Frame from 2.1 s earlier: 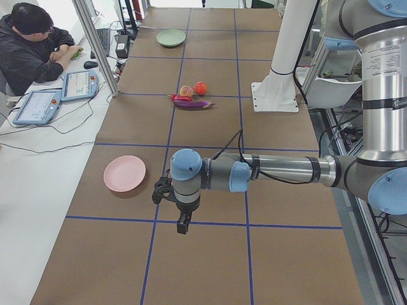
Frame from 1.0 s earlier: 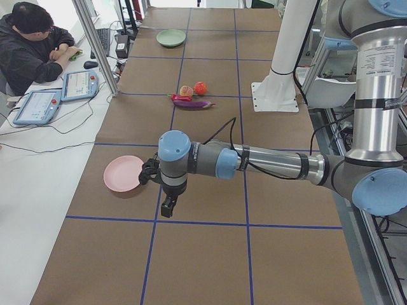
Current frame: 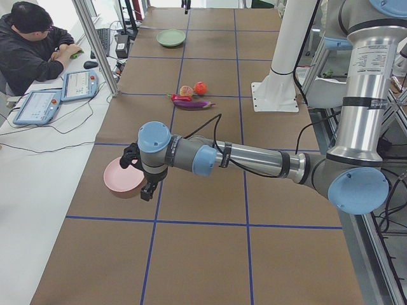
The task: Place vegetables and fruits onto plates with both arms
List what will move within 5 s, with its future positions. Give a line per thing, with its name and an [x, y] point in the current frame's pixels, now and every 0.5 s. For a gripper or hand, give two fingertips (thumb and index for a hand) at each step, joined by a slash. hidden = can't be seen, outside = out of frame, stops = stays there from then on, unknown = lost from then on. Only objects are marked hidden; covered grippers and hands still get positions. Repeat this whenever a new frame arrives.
red round fruit: [200, 88] [200, 88] [200, 88] [200, 88] [200, 88] [201, 87] [198, 81] [187, 61] [175, 41] [172, 35] [173, 38]
robot's right gripper: [186, 17]/[183, 12] [183, 38]/[177, 33] [190, 64]/[184, 58] [196, 85]/[192, 77] [198, 93]/[194, 84] [199, 92]/[195, 83] [198, 87]/[195, 81] [181, 62]/[178, 56] [173, 44]/[170, 39] [173, 36]/[170, 31] [169, 36]/[168, 30]

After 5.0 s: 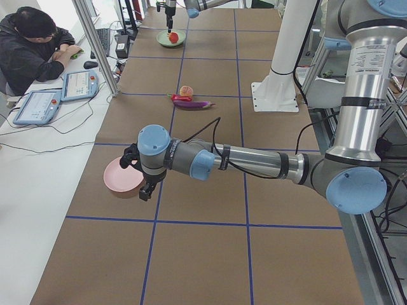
yellow-pink peach: [186, 92] [186, 92] [186, 92] [186, 92] [186, 92] [186, 92] [186, 92] [178, 77] [169, 61] [163, 48] [167, 45]
robot's right gripper: [169, 36]/[168, 30] [166, 47]/[167, 42] [172, 70]/[173, 64] [179, 87]/[181, 78] [182, 92]/[183, 83] [184, 94]/[185, 85] [184, 95]/[185, 86] [179, 90]/[179, 82] [166, 71]/[165, 64] [165, 47]/[162, 41] [172, 40]/[169, 35]

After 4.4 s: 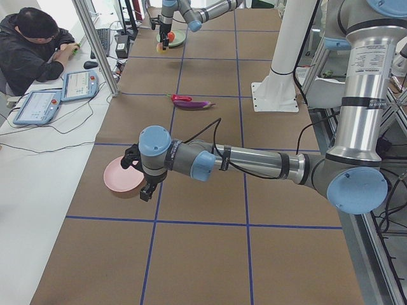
yellow-pink peach: [162, 48] [166, 45] [170, 42] [175, 40] stops
robot's left gripper: [149, 197]/[162, 177] [148, 196]/[161, 176] [148, 195]/[161, 176] [148, 195]/[161, 176] [149, 187]/[161, 169] [149, 163]/[158, 146] [159, 132]/[165, 118] [186, 118]/[188, 106] [199, 109]/[201, 99] stops
robot's right gripper: [163, 51]/[161, 45] [171, 40]/[167, 35] [175, 40]/[172, 35] [175, 35]/[173, 28] [180, 17]/[180, 12] [195, 7]/[194, 2] [198, 5]/[198, 0] stops

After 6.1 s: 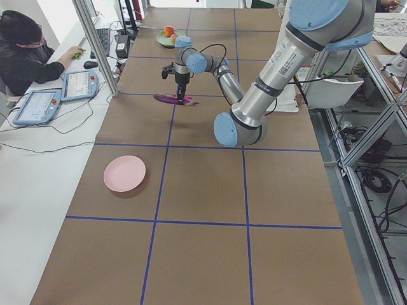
purple eggplant: [174, 100] [153, 125] [132, 151] [122, 170] [120, 174] [118, 178] [120, 176] stops
red chili pepper: [181, 98] [181, 98] [181, 98] [181, 98] [181, 98] [181, 98] [181, 98] [181, 98] [181, 98] [171, 103] [156, 110]
human hand on the left: outside outside outside [40, 36]/[43, 37] [41, 30]/[40, 28] [42, 25]/[39, 22] [52, 33]/[53, 35] [57, 42]/[60, 47] [61, 51]/[66, 58] [63, 55]/[68, 62] [63, 55]/[68, 62]
robot's left gripper: [181, 105]/[182, 102] [151, 118]/[154, 114] [123, 157]/[127, 152] [125, 176]/[130, 170] [126, 167]/[136, 154] [138, 135]/[145, 122] [168, 106]/[171, 94] [177, 101]/[180, 90] [178, 103]/[180, 95] [177, 102]/[178, 98] [162, 102]/[163, 99]

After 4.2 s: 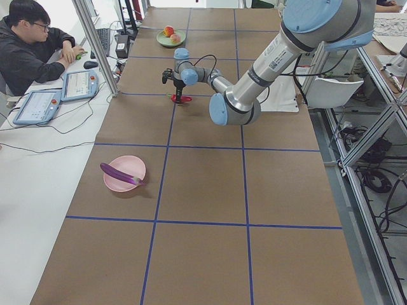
red chili pepper: [181, 98] [165, 106] [150, 113] [140, 145] [136, 165] [135, 169] stops
human hand on the right: [78, 51]/[85, 50] [78, 51]/[85, 50] [78, 51]/[85, 50] [77, 50]/[83, 48] [70, 55]/[76, 55] [60, 66]/[65, 69] [57, 70]/[62, 75] [58, 72]/[63, 76] [59, 70]/[65, 73] [64, 63]/[69, 65] [66, 59]/[71, 61]
robot's left gripper: [178, 104]/[180, 96] [174, 101]/[175, 97] [150, 110]/[152, 107] [134, 151]/[137, 146] [129, 172]/[135, 165] [121, 165]/[130, 151] [113, 189]/[123, 169] [147, 215]/[155, 193] [168, 220]/[174, 197] [175, 224]/[181, 201] [174, 226]/[181, 203]

